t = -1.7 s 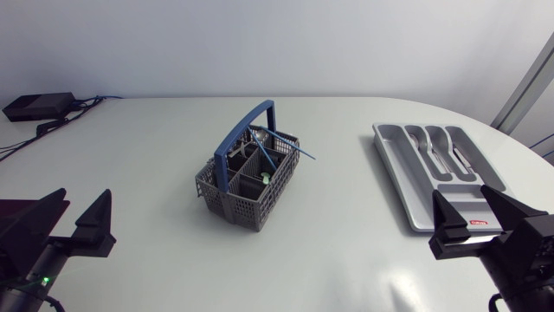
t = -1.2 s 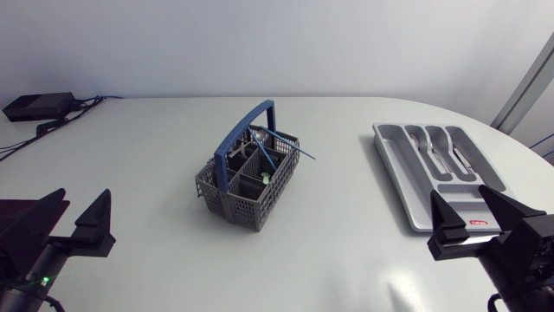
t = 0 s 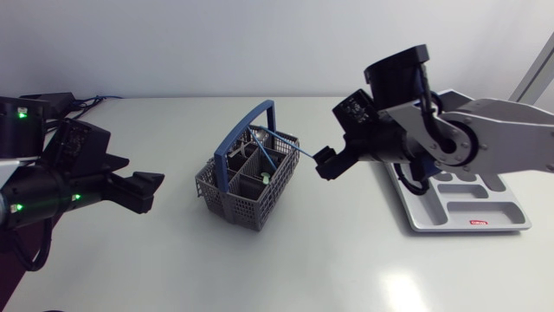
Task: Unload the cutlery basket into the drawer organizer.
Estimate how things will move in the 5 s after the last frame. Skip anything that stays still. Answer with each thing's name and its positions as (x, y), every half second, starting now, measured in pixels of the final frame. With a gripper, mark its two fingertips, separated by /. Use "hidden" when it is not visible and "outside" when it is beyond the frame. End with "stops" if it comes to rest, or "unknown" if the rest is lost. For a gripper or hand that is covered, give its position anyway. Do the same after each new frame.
blue chopstick: (285, 141) (285, 141) (285, 141) (288, 139) (301, 152) (298, 182) (288, 201) (297, 206) (300, 190) (306, 166) (318, 121)
robot's left gripper: (129, 160)/(166, 178) (138, 159)/(175, 179) (146, 158)/(181, 182) (148, 152)/(183, 179) (199, 131)/(224, 179) (250, 161)/(253, 211) (269, 174)/(266, 207) (270, 192)/(268, 209) (270, 196)/(270, 199) (273, 172)/(274, 175) (293, 151)/(295, 153)
robot's right gripper: (316, 159)/(347, 136) (298, 165)/(315, 144) (307, 159)/(309, 155) (306, 140)/(307, 139) (340, 168)/(340, 168) (339, 200)/(339, 199) (331, 212)/(331, 211) (331, 218)/(331, 218) (332, 211)/(333, 204) (345, 166)/(375, 135) (317, 144)/(345, 129)

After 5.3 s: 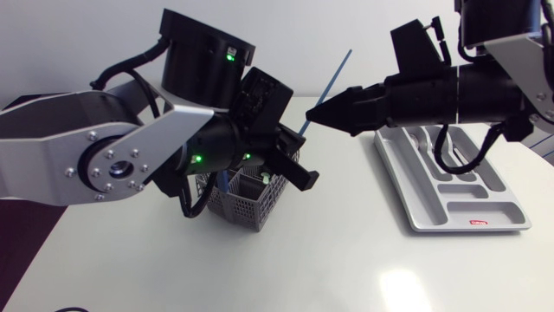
blue chopstick: (323, 97) (314, 84) (334, 77) (394, 130) (419, 167) (412, 192) stops
robot's left gripper: (305, 138)/(307, 140) (302, 126)/(305, 127) (279, 120)/(309, 142) (200, 109)/(232, 136) (206, 137)/(233, 174) (230, 135)/(246, 182) (257, 165)/(253, 213) (268, 162)/(254, 203) (279, 161)/(265, 189) (276, 165)/(265, 183) (270, 171)/(260, 185)
robot's right gripper: (302, 115)/(324, 111) (293, 105)/(296, 105) (320, 93)/(320, 93) (402, 142)/(402, 142) (413, 175)/(413, 175) (411, 187)/(422, 186) (396, 187)/(420, 181) (363, 198)/(386, 185) (350, 208)/(371, 188) (353, 213)/(374, 193) (354, 216)/(374, 196)

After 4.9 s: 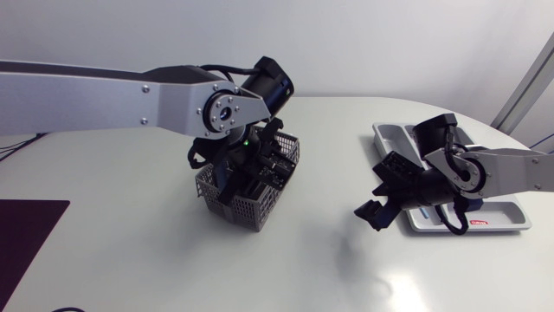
robot's left gripper: (270, 169)/(260, 184) (270, 169)/(261, 183) (271, 169)/(265, 179) (273, 169)/(272, 171) (271, 157)/(270, 157) (278, 131)/(278, 132) (312, 154)/(312, 156) (323, 174)/(323, 175) (328, 174)/(328, 175) (333, 172)/(333, 173) (334, 171)/(334, 172)
robot's right gripper: (354, 216)/(374, 195) (353, 219)/(373, 199) (352, 218)/(372, 198) (353, 221)/(372, 201) (352, 222)/(371, 202) (352, 221)/(372, 199) (360, 194)/(382, 182) (344, 173)/(357, 179) (326, 162)/(334, 173) (319, 168)/(323, 174) (318, 165)/(321, 171)

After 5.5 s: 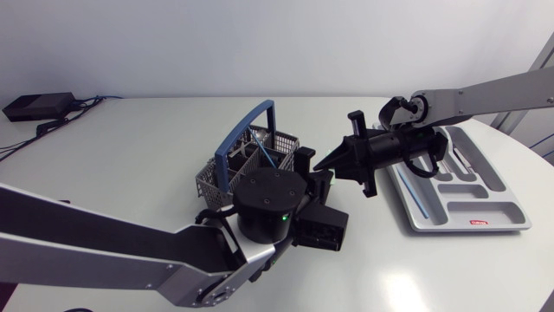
light green plastic spoon: (332, 168) (332, 168) (338, 178) (369, 180) (443, 174) (486, 190) (490, 206) (479, 216) stops
robot's left gripper: (335, 172)/(335, 173) (335, 166)/(334, 178) (333, 147)/(327, 190) (301, 124)/(304, 173) (268, 109)/(277, 160) (241, 101)/(253, 154) (231, 96)/(246, 151) (197, 99)/(218, 151) (183, 127)/(206, 172) (181, 132)/(205, 173) (175, 149)/(189, 165)
robot's right gripper: (312, 171)/(314, 176) (314, 173)/(314, 173) (319, 189)/(319, 189) (354, 198)/(354, 198) (433, 191)/(433, 191) (497, 210)/(497, 210) (493, 226)/(493, 226) (483, 201)/(482, 184) (394, 172)/(399, 151) (327, 174)/(336, 156) (308, 177)/(310, 173)

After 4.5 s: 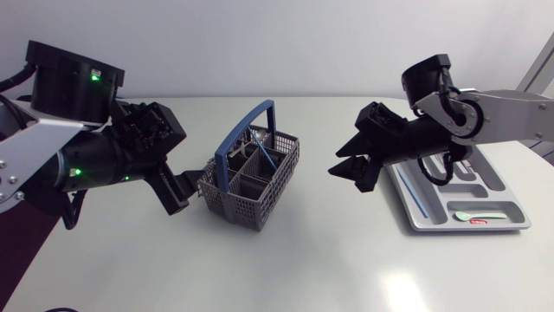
grey cutlery basket with blue handle: (248, 173) (248, 173) (252, 171) (262, 180) (265, 183) (265, 183) (267, 185) (265, 187) stops
blue chopstick: (263, 149) (263, 149) (268, 151) (266, 158) (265, 159) (265, 159) (259, 161) (250, 166) (246, 168) stops
metal spoon: (248, 144) (248, 144) (245, 144) (239, 161) (237, 166) (237, 166) (240, 172) (240, 183) (239, 188) stops
robot's left gripper: (181, 132)/(205, 173) (175, 149)/(189, 165) (209, 168)/(213, 175) (244, 209)/(247, 217) (191, 148)/(199, 157) (208, 140)/(215, 147) (214, 157)/(219, 163) (212, 186)/(216, 193) (196, 147)/(209, 169) (233, 156)/(245, 181) (244, 160)/(249, 171)
robot's right gripper: (327, 174)/(336, 156) (308, 177)/(310, 173) (288, 165)/(288, 165) (289, 158)/(289, 158) (317, 158)/(320, 155) (319, 198)/(319, 198) (316, 197)/(316, 197) (319, 177)/(319, 177) (321, 183)/(329, 174) (327, 178)/(339, 163) (325, 188)/(337, 172)

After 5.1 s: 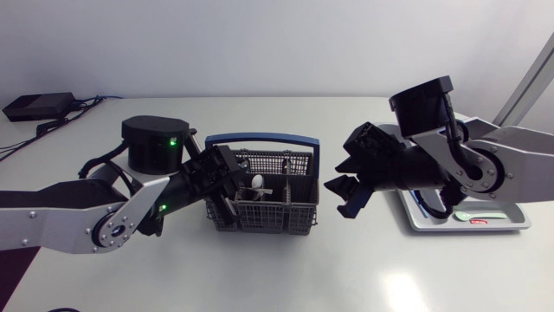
blue chopstick: (245, 168) (235, 160) (222, 124) (259, 162) (282, 163) (310, 169) (355, 172) (393, 176) (409, 191) stops
robot's left gripper: (246, 159)/(249, 166) (239, 151)/(240, 152) (225, 113)/(225, 114) (263, 149)/(264, 150) (281, 143)/(282, 144) (270, 72)/(293, 98) (225, 96)/(250, 125) (228, 153)/(247, 185) (231, 165)/(249, 196) (238, 162)/(255, 184) (245, 162)/(260, 178)
robot's right gripper: (324, 188)/(337, 171) (321, 192)/(333, 175) (312, 200)/(325, 177) (280, 197)/(292, 170) (283, 180)/(287, 172) (292, 194)/(292, 193) (382, 170)/(383, 170) (412, 180)/(413, 180) (408, 188)/(417, 186) (395, 177)/(414, 173) (384, 172)/(403, 167)

